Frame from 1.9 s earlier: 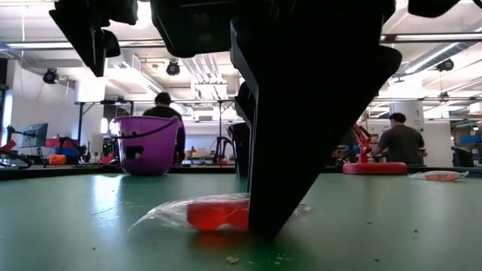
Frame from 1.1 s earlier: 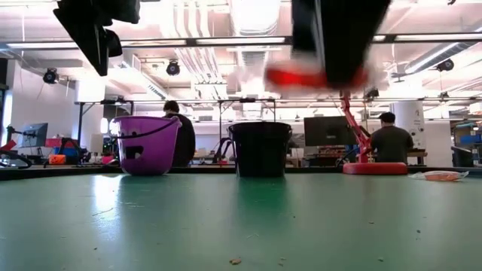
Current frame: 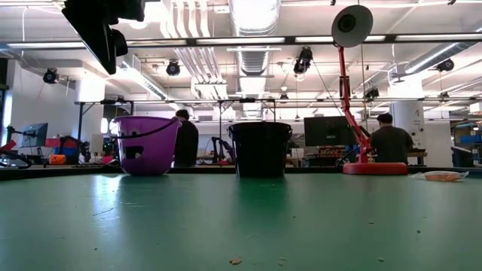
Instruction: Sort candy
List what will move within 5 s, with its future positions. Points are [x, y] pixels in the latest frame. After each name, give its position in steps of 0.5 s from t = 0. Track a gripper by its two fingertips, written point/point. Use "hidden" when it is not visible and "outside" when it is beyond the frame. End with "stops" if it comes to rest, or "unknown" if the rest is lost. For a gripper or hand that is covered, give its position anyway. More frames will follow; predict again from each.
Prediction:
robot's left gripper: [111, 72]/[105, 63] [111, 72]/[106, 63] [112, 71]/[107, 62] [112, 71]/[106, 62] [116, 70]/[110, 61] [122, 68]/[116, 59] [123, 67]/[118, 58] [123, 67]/[118, 58] [124, 67]/[120, 57] [125, 68]/[123, 59] [128, 70]/[127, 61]
robot's right gripper: outside outside outside outside outside outside [361, 46]/[370, 46] [404, 95]/[414, 91] [435, 129]/[445, 125] [429, 139]/[439, 134] [429, 152]/[440, 150]

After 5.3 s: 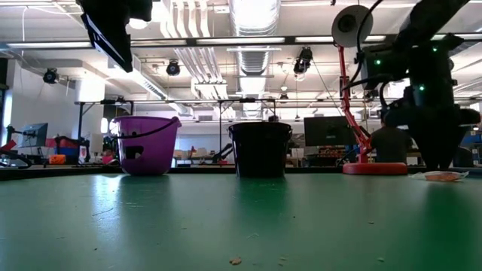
orange candy in clear wrapper: [441, 176] [441, 175] [416, 123] [391, 71] hidden hidden hidden hidden hidden hidden hidden
robot's left gripper: [129, 70]/[129, 62] [129, 70]/[129, 62] [126, 72]/[125, 64] [125, 72]/[122, 65] [125, 73]/[122, 66] [125, 73]/[122, 66] [125, 73]/[121, 66] [121, 73]/[116, 66] [121, 73]/[116, 66] [110, 77]/[106, 70] [74, 109]/[78, 104]
robot's right gripper: [434, 166]/[445, 164] [439, 178]/[445, 177] [405, 148]/[406, 148] [382, 79]/[383, 79] [443, 37]/[443, 38] outside outside outside outside outside [360, 27]/[371, 30]

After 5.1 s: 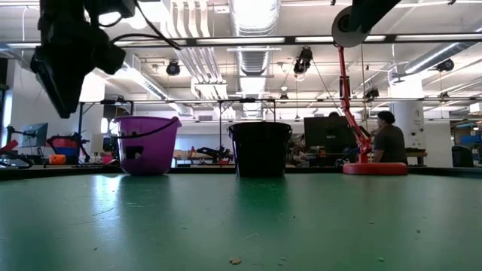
red candy packet: hidden hidden hidden hidden hidden hidden hidden [47, 82] [67, 140] [81, 178] [81, 178]
robot's left gripper: [65, 115]/[70, 111] [28, 88]/[38, 80] outside outside outside outside outside outside [85, 59]/[85, 59] [99, 55]/[101, 54] [90, 81]/[107, 74]
robot's right gripper: [353, 30]/[363, 32] [351, 49]/[358, 47] [356, 58]/[360, 54] [361, 56]/[365, 53] [364, 55]/[367, 54] [365, 55]/[368, 54] [364, 55]/[367, 54] [353, 53]/[358, 54] [348, 57]/[352, 57] [344, 58]/[349, 57] [333, 56]/[339, 56]

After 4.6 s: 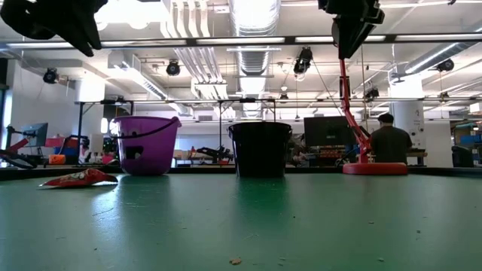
red candy packet: [81, 178] [81, 178] [81, 178] [80, 179] [76, 180] [80, 168] [109, 117] [128, 87] [141, 85] [153, 91] hidden
robot's left gripper: [93, 54]/[98, 51] [87, 93]/[105, 89] [58, 126]/[81, 128] [55, 164]/[80, 168] [58, 185]/[80, 191] [63, 182]/[65, 182] [102, 130]/[102, 130] [133, 81]/[133, 81] [136, 85]/[136, 85] [153, 91]/[156, 90] [152, 82]/[158, 80]
robot's right gripper: [342, 58]/[347, 57] [333, 55]/[339, 56] [340, 56]/[344, 57] [352, 48]/[354, 51] [354, 44]/[356, 48] [354, 44]/[355, 48] [352, 44]/[354, 48] [344, 43]/[347, 46] [340, 47]/[344, 48] [340, 47]/[344, 48] [335, 45]/[340, 47]

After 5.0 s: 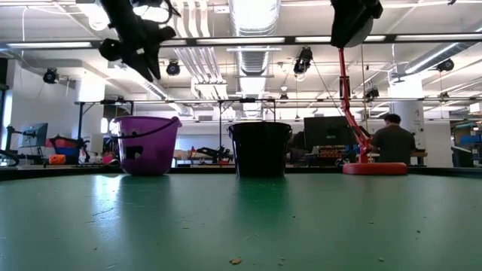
robot's left gripper: [152, 82]/[158, 80] [161, 69]/[164, 64] [154, 39]/[152, 30] [146, 71]/[143, 64] [147, 89]/[147, 83] [145, 97]/[144, 92] [143, 105]/[142, 100] [143, 105]/[142, 102] [143, 107]/[141, 104] [142, 111]/[140, 107] [142, 111]/[140, 108]
robot's right gripper: [335, 45]/[340, 47] [320, 51]/[325, 57] outside/[292, 9] [320, 35]/[313, 52] [324, 80]/[325, 96] [329, 86]/[327, 98] [355, 92]/[350, 105] [362, 138]/[361, 145] [375, 161]/[375, 165] [364, 104]/[363, 114] [370, 52]/[366, 66]

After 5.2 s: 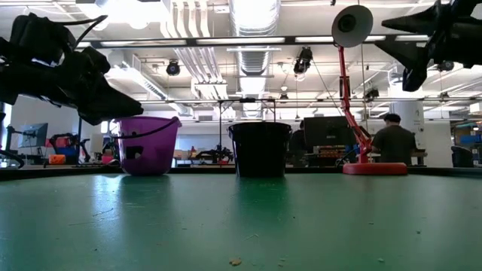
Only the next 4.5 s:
robot's left gripper: [142, 112]/[140, 108] [141, 118]/[142, 115] [142, 116]/[143, 113] [142, 116]/[143, 112] [142, 117]/[142, 113] [142, 115]/[143, 112] [144, 109]/[145, 106] [145, 97]/[145, 93] [132, 74]/[130, 69] [131, 84]/[130, 82]
robot's right gripper: [376, 35]/[371, 51] [376, 35]/[371, 50] [373, 44]/[370, 52] [375, 51]/[370, 59] [388, 70]/[379, 78] stops

